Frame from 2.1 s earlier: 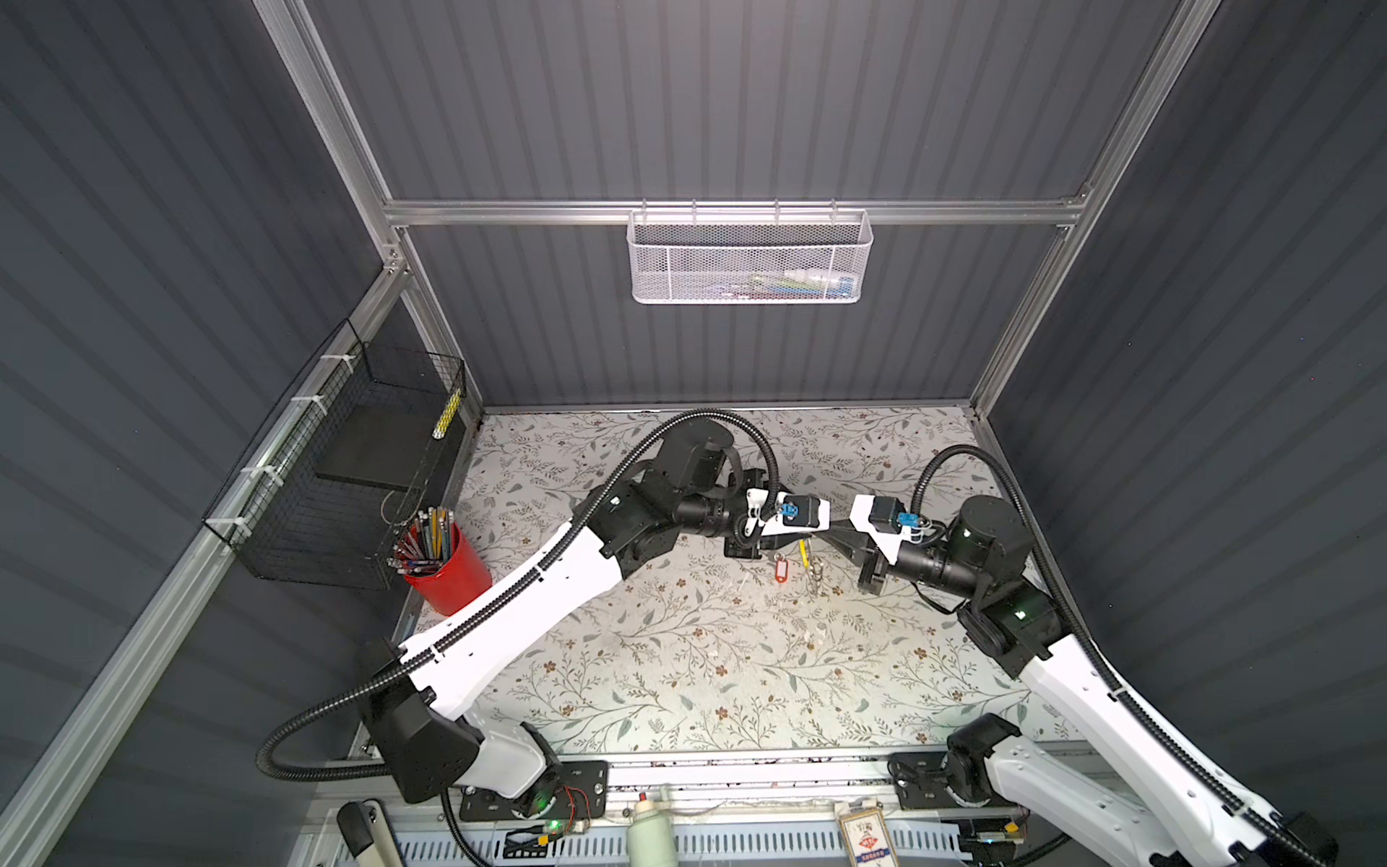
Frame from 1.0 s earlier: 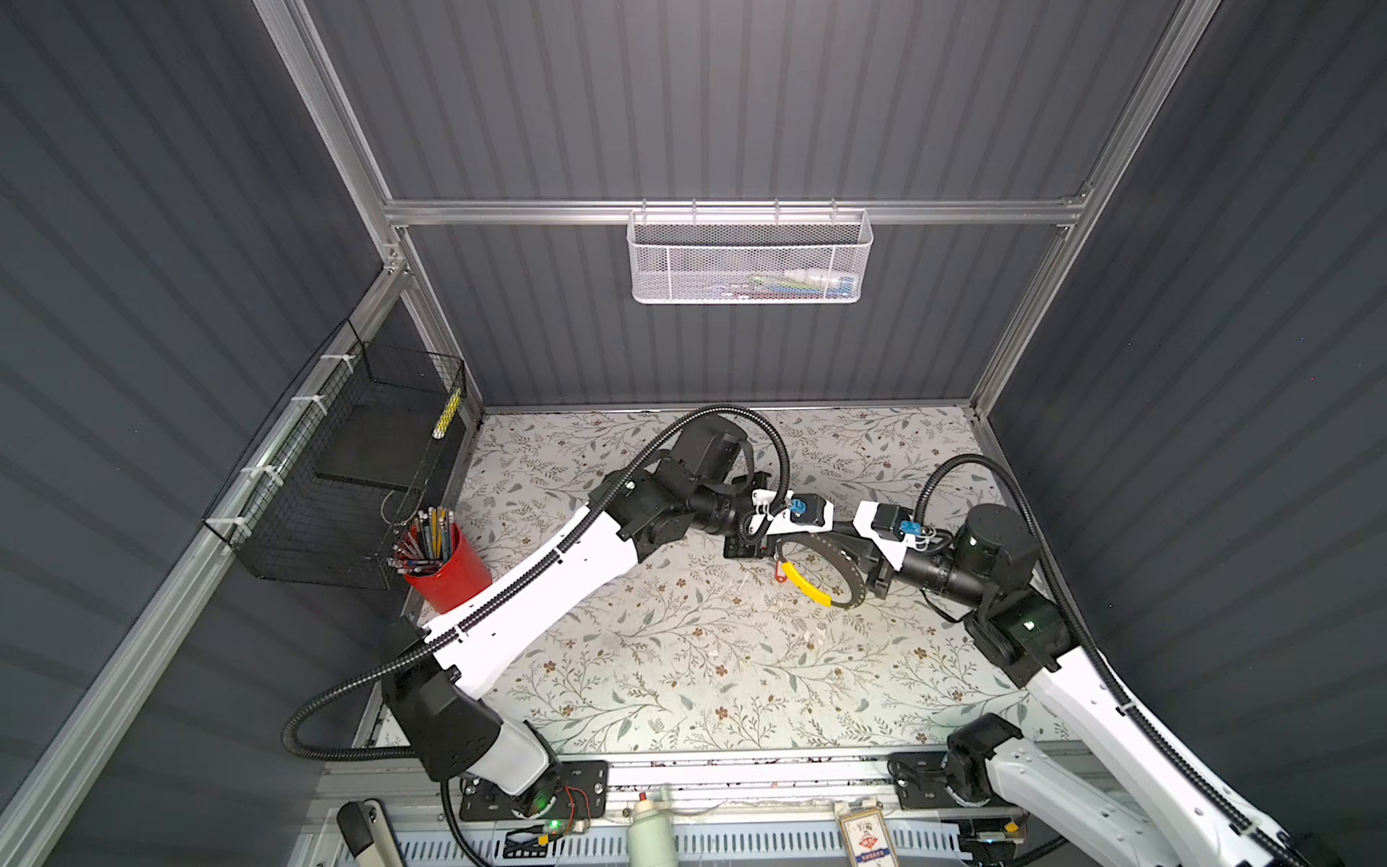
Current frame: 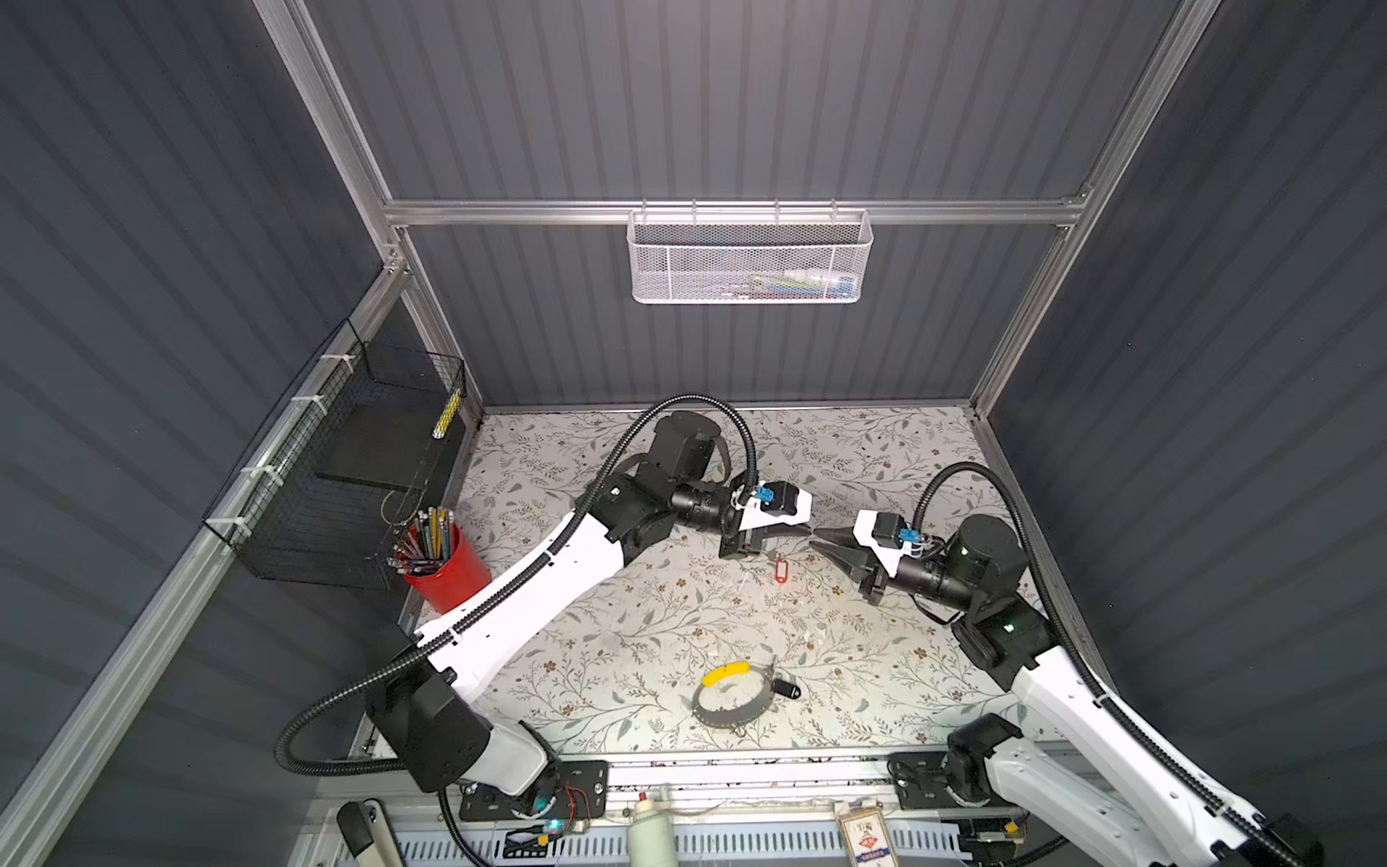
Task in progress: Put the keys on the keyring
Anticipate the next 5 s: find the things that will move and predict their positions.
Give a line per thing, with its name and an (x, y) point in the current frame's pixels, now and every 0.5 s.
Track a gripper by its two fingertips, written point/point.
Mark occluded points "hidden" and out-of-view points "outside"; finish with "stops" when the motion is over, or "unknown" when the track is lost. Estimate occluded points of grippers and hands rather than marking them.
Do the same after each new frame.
large metal keyring with yellow grip: (732, 694) (730, 700) (730, 700) (730, 700) (735, 691) (737, 618) (732, 605) stops
key with black tag: (787, 689) (782, 704) (782, 704) (782, 704) (787, 700) (778, 600) (772, 585) (772, 585) hidden hidden hidden
robot's left gripper: (807, 531)/(807, 531) (762, 568)/(763, 587) (744, 620)/(747, 656) (727, 642)/(734, 684) (732, 637)/(743, 671) (718, 580)/(737, 600) (697, 546)/(736, 574) (675, 500)/(721, 522) (665, 495)/(712, 515) (659, 506)/(706, 528) (654, 527)/(698, 553)
robot's right gripper: (810, 542)/(814, 532) (817, 556)/(827, 538) (811, 590)/(818, 568) (818, 591)/(827, 566) (822, 581)/(833, 559) (814, 591)/(822, 579) (795, 590)/(802, 582) (767, 606)/(772, 603) (754, 619)/(758, 618) stops

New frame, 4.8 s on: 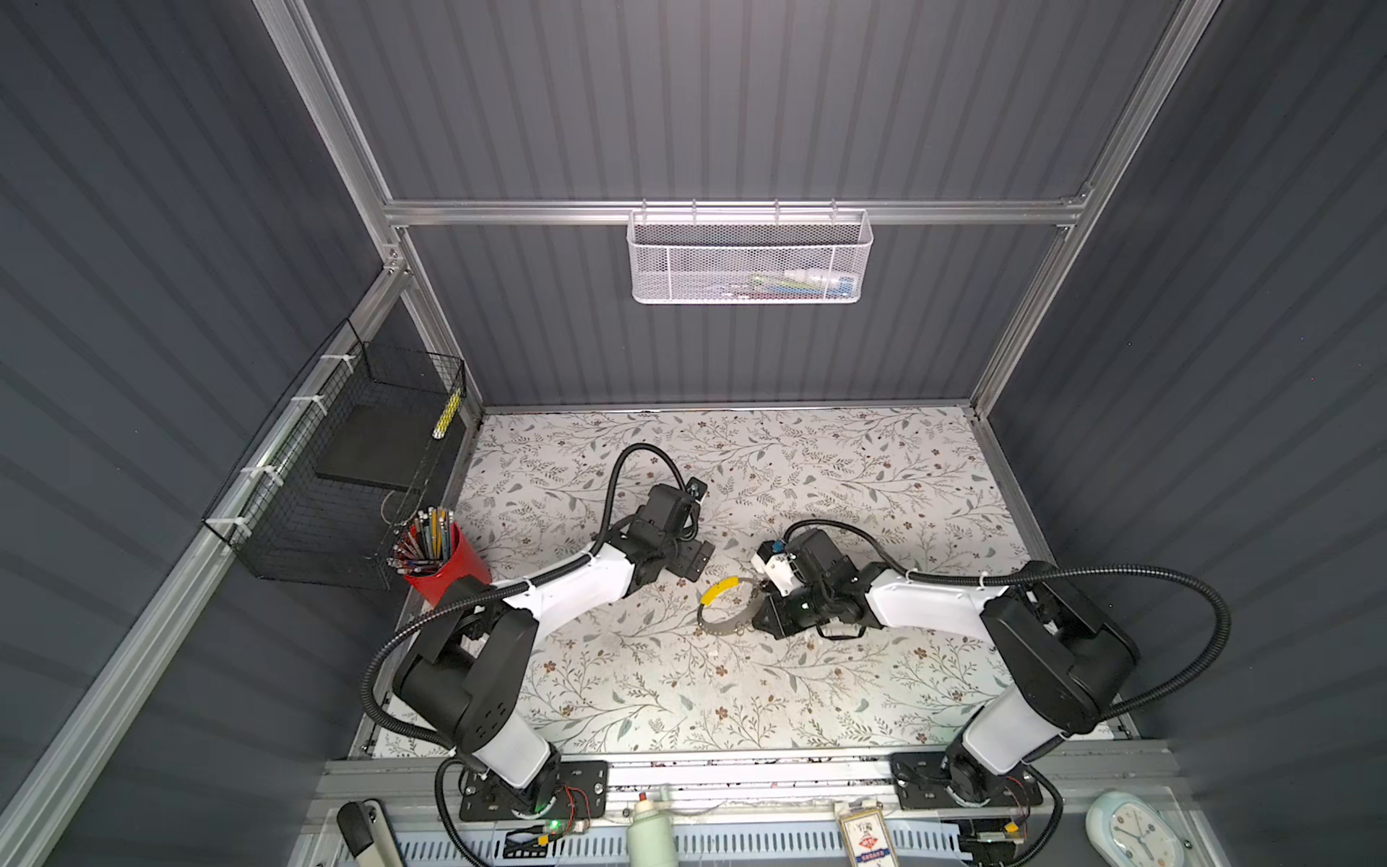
large metal keyring with yellow grip: (730, 605) (730, 605) (730, 605) (738, 599) (748, 591) (772, 564) (776, 557) (771, 562) (776, 564) (784, 564) (796, 564)
robot's left gripper: (656, 523)/(700, 548) (656, 518)/(701, 544) (660, 511)/(704, 537) (661, 507)/(706, 533) (669, 503)/(712, 532) (704, 509)/(725, 543) (734, 519)/(744, 550) (755, 525)/(761, 547) (775, 531)/(778, 546) (780, 541)/(780, 542) (790, 526)/(790, 527)
robot's right gripper: (751, 618)/(754, 617) (753, 609)/(763, 605) (748, 621)/(757, 618) (751, 622)/(753, 622) (749, 580)/(750, 580) (781, 536)/(781, 536) (790, 534)/(790, 534) (787, 539)/(787, 539) (784, 540)/(784, 540) (786, 542)/(787, 534) (809, 530)/(814, 515)

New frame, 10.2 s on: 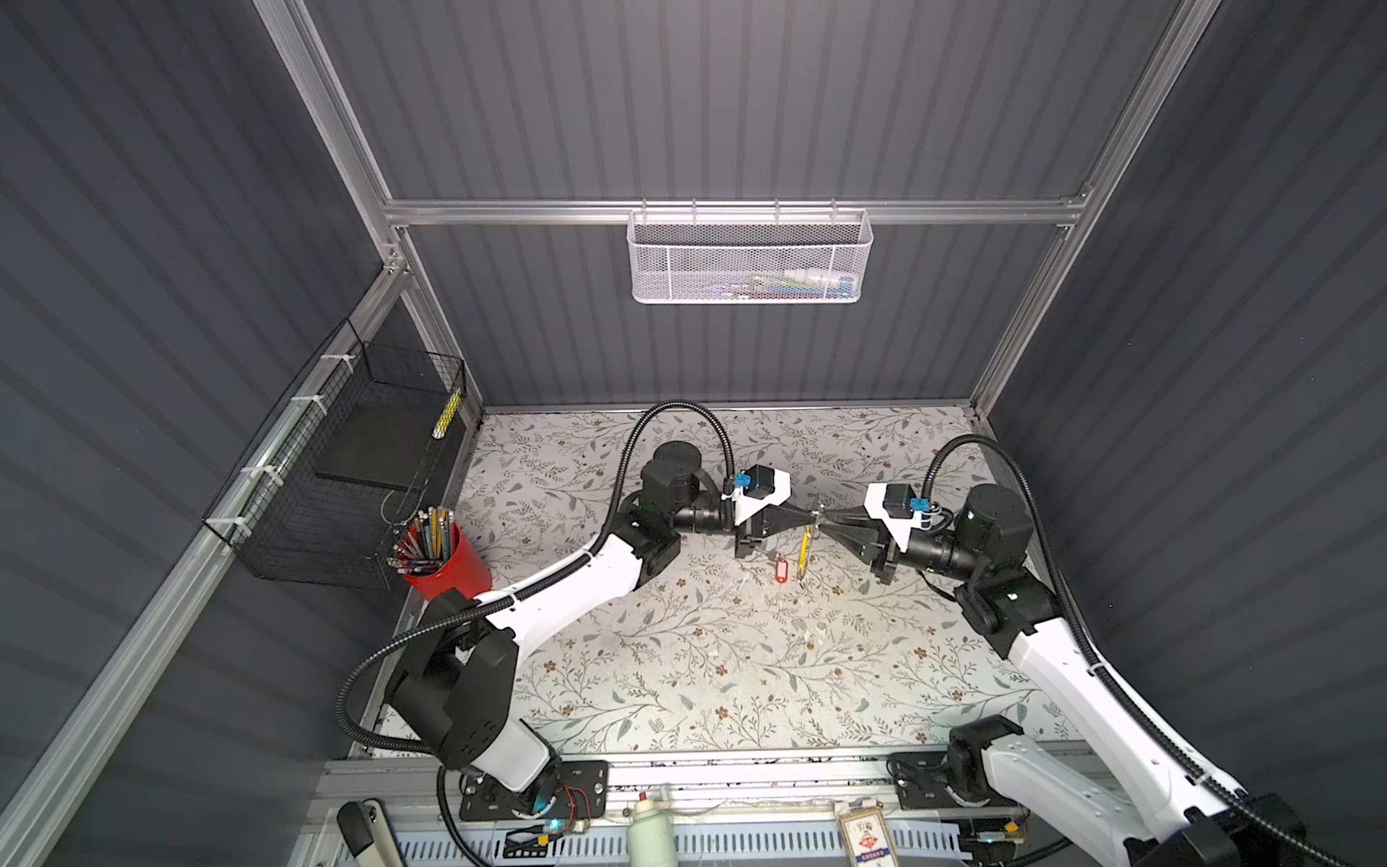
key with black tag: hidden (791, 540) (795, 544) (805, 542) (817, 545) (822, 544) (811, 535) hidden hidden hidden hidden

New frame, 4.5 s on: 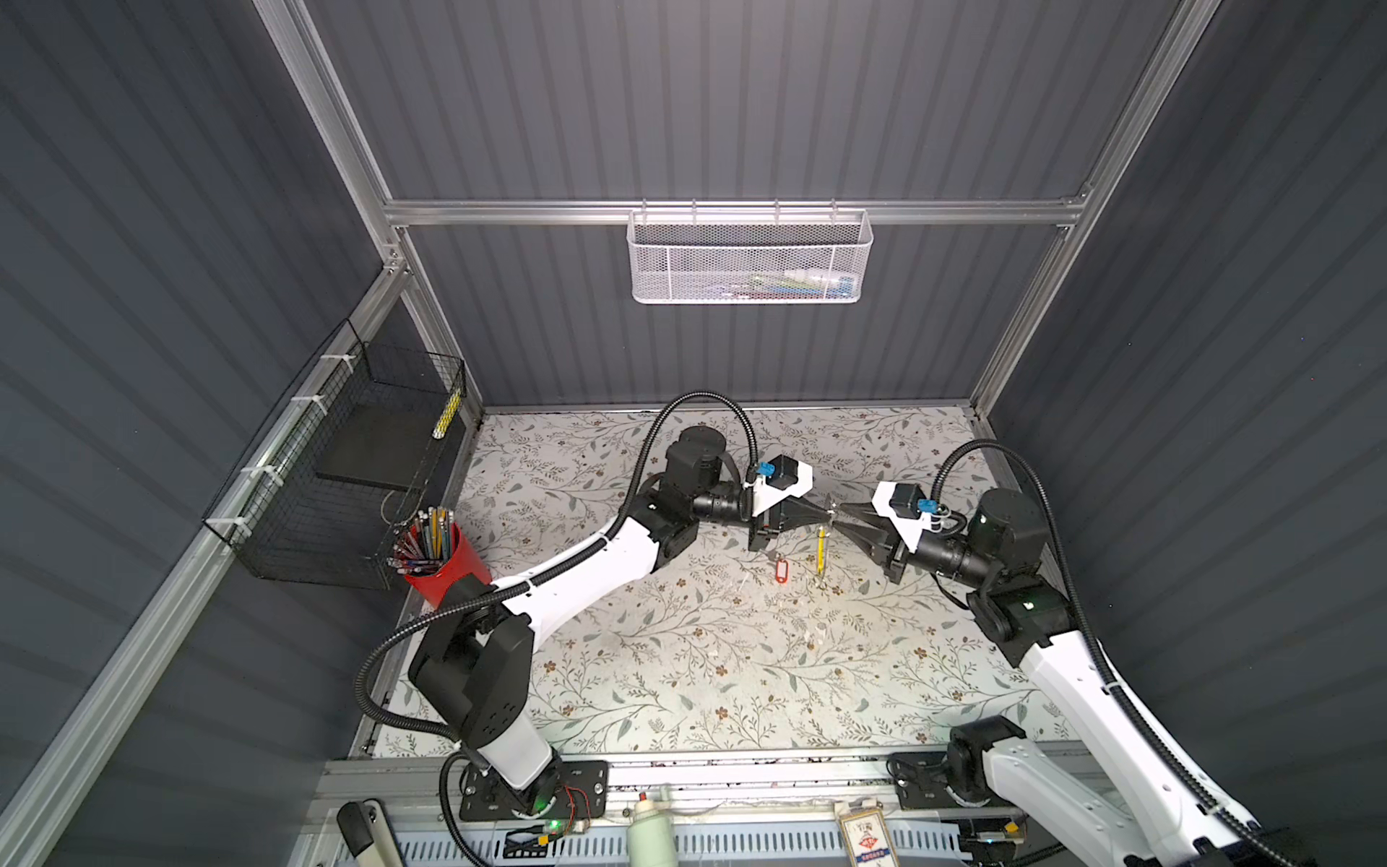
key with black tag: hidden hidden (806, 535) (810, 533) (813, 535) (815, 545) hidden hidden hidden hidden (825, 503)
robot's left gripper: (830, 517)/(830, 518) (832, 514)/(832, 514) (831, 515)/(831, 515) (818, 495)/(819, 523) (834, 494)/(832, 518) (833, 508)/(832, 523) (830, 516)/(829, 521) (834, 516)/(834, 517) (833, 501)/(833, 501) (841, 485)/(841, 485) (842, 483)/(842, 483)

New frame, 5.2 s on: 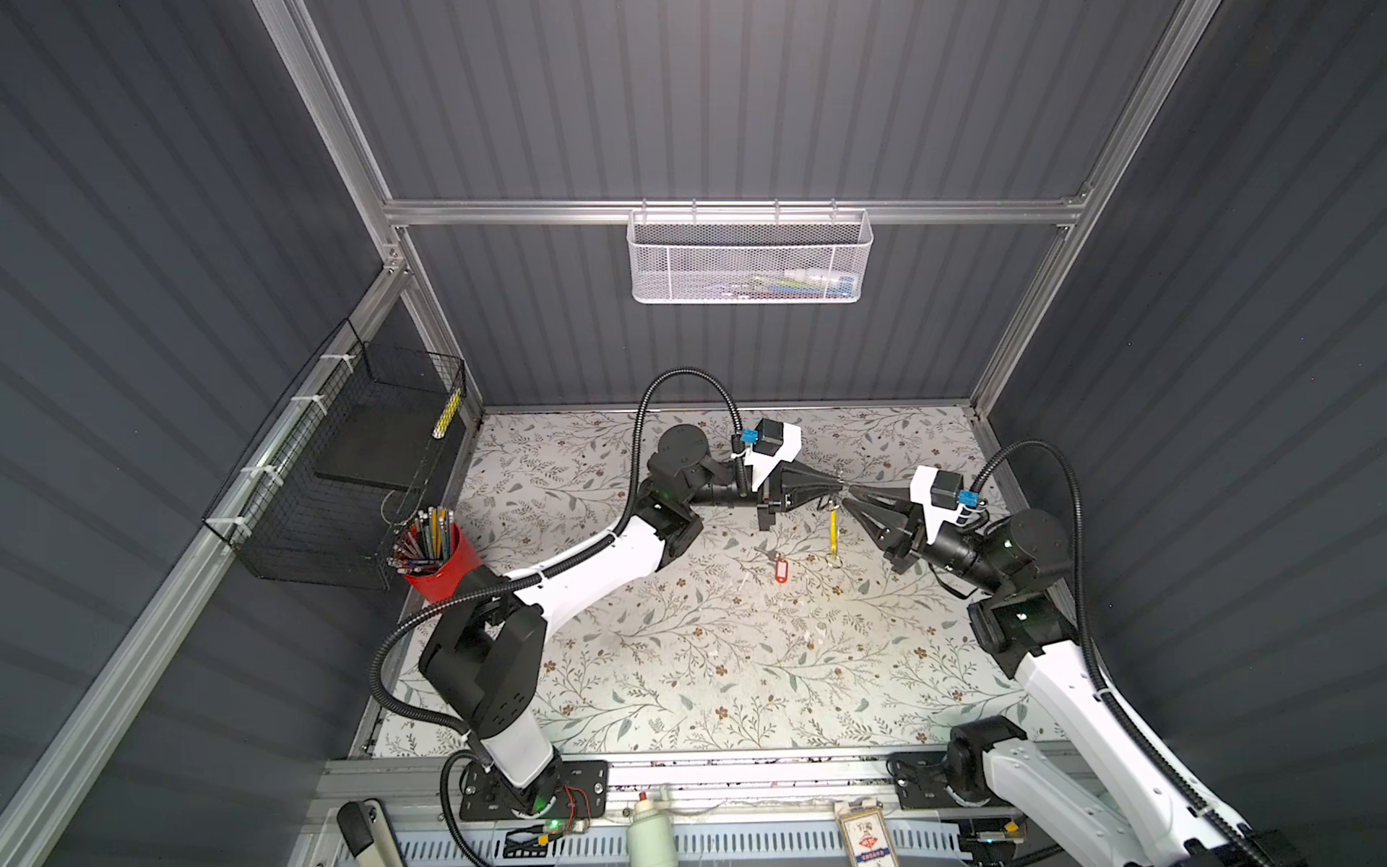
large metal keyring with yellow grip: (834, 525) (832, 527) (834, 533) (832, 532) (831, 530) (829, 530) (821, 534) (813, 535) (811, 542) (815, 545) (820, 550)
key with black tag: (824, 505) (828, 507) (819, 516) (814, 513) (811, 512) hidden hidden (839, 542) (832, 546) hidden hidden
robot's left gripper: (842, 484)/(842, 485) (842, 487)/(842, 487) (843, 490)/(843, 491) (842, 493)/(842, 494) (841, 493)/(841, 494) (833, 482)/(834, 507) (826, 493)/(825, 518) (828, 505)/(826, 522) stops
robot's right gripper: (844, 502)/(850, 491) (840, 502)/(844, 495) (841, 502)/(843, 498) (841, 502)/(841, 501) (839, 501)/(839, 501) (838, 507)/(838, 506) (841, 511)/(841, 510) (834, 522)/(834, 522) stops

